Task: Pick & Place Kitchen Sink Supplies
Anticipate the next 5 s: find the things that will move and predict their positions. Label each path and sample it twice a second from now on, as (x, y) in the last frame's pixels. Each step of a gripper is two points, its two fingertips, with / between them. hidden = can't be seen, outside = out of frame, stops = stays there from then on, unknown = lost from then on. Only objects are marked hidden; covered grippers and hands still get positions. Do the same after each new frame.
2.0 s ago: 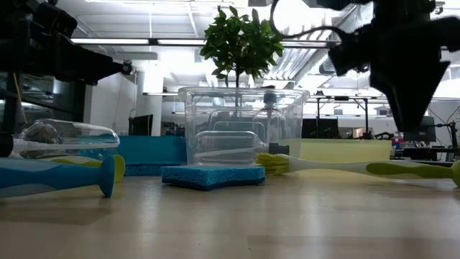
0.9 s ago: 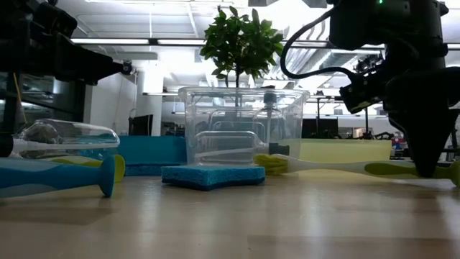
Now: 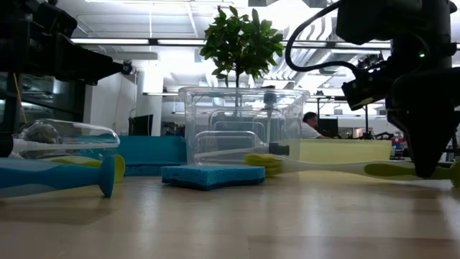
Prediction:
green and white dish brush: (354, 168) (339, 152) (324, 119) (294, 64) (257, 23) (223, 4) (207, 12) (207, 18) (208, 20) (208, 21) (200, 25)
blue sponge: (213, 176) (195, 178) (188, 178) stops
robot's left gripper: (118, 62)/(108, 55) (118, 62)/(108, 55) (118, 62)/(108, 55) (118, 62)/(108, 55) (119, 50)/(109, 40) (120, 4)/outside outside outside outside outside outside
robot's right gripper: (428, 180)/(426, 179) (431, 187)/(429, 186) (406, 144)/(403, 145) (346, 104)/(344, 105) (292, 69)/(292, 70) (229, 43)/(231, 46) (212, 57)/(214, 59) (215, 63)/(217, 65) (215, 65)/(217, 67) (216, 67)/(217, 69) (212, 61)/(218, 69)

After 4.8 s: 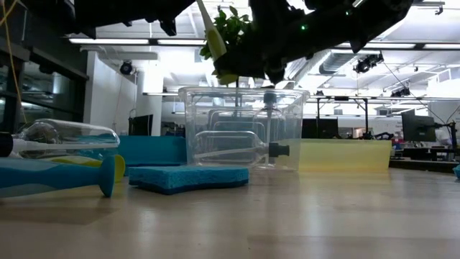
green and white dish brush: (208, 22) (187, 29) (165, 35) (143, 42) (137, 60) (138, 78) (140, 96) (135, 107) (135, 119) (135, 125) (134, 128)
robot's left gripper: outside outside outside (143, 11)/(144, 11) (140, 38)/(142, 40) (143, 67)/(144, 68) (148, 80)/(149, 81) (150, 95)/(151, 96) (147, 113)/(148, 114) (147, 117)/(147, 117) (143, 122)/(143, 122)
robot's right gripper: (214, 67)/(218, 71) (220, 36)/(226, 50) (236, 30)/(238, 45) (239, 35)/(242, 49) (239, 36)/(242, 50) (239, 36)/(242, 51) (239, 40)/(244, 53) (241, 44)/(245, 56) (243, 48)/(247, 60) stops

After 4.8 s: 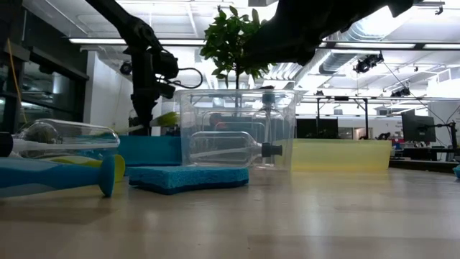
robot's left gripper: (143, 122)/(143, 122) (142, 122)/(142, 122) (132, 106)/(133, 105) (120, 80)/(120, 76) (116, 63)/(113, 58) (60, 76)/(59, 70) (17, 79)/(20, 72) outside outside outside/(5, 113) outside/(10, 123)
robot's right gripper: (243, 49)/(247, 60) (244, 53)/(249, 63) (245, 53)/(249, 63) (245, 53)/(249, 63) (256, 68)/(258, 79) (256, 69)/(258, 80) (257, 70)/(259, 81) (262, 72)/(262, 82) (266, 68)/(264, 80) (267, 68)/(265, 80) (269, 70)/(267, 82)

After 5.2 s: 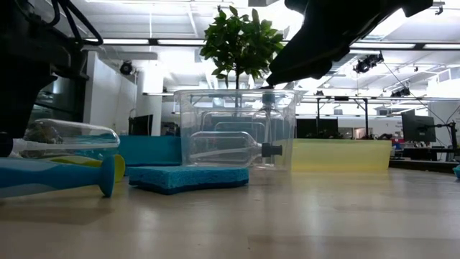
clear soap dispenser bottle: (55, 144) (55, 144) (47, 144) (24, 143) (39, 143) (57, 144) (75, 144) (77, 144) (71, 144) stops
robot's left gripper: outside/(12, 123) outside outside outside outside outside (28, 133)/(28, 151) (36, 129)/(35, 147) (43, 115)/(29, 145) (38, 115)/(24, 144) (44, 109)/(33, 137)

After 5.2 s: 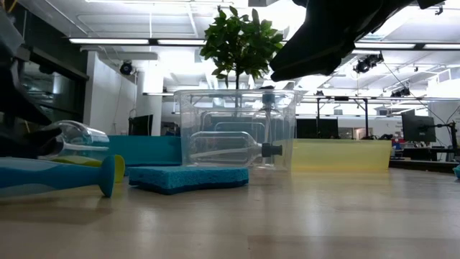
clear soap dispenser bottle: (70, 144) (84, 145) (62, 120) (74, 83) (118, 100) (140, 129) (144, 137) (147, 146) stops
robot's left gripper: (47, 110)/(37, 137) (46, 124)/(43, 135) (41, 132)/(41, 132) (52, 107)/(52, 107) outside outside outside (92, 70)/(92, 70) (91, 91)/(91, 91) (102, 61)/(102, 61) (132, 38)/(132, 38)
robot's right gripper: (271, 67)/(272, 78) (271, 67)/(272, 78) (271, 67)/(272, 78) (271, 67)/(272, 78) (270, 67)/(271, 78) (269, 65)/(270, 76) (238, 63)/(243, 75) (217, 107)/(228, 111) stops

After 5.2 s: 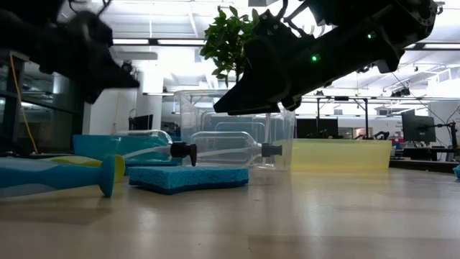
blue sponge: (188, 178) (188, 178) (188, 178) (188, 178) (188, 178) (188, 178) (179, 178) (162, 178) (156, 177) (152, 177) (152, 177)
clear soap dispenser bottle: (149, 149) (149, 149) (149, 149) (149, 149) (154, 149) (160, 149) stops
robot's left gripper: (137, 72)/(137, 72) (124, 109)/(124, 109) (111, 119)/(111, 119) (104, 128)/(104, 128) (108, 140)/(108, 140) (113, 145)/(113, 145) stops
robot's right gripper: (216, 109)/(228, 112) (218, 111)/(231, 113) (220, 113)/(232, 116) (216, 115)/(229, 119) (212, 114)/(224, 116) (213, 123)/(223, 125) (222, 147)/(234, 142) (195, 153)/(206, 134) (199, 156)/(206, 137) (203, 159)/(208, 141) (205, 158)/(208, 143)

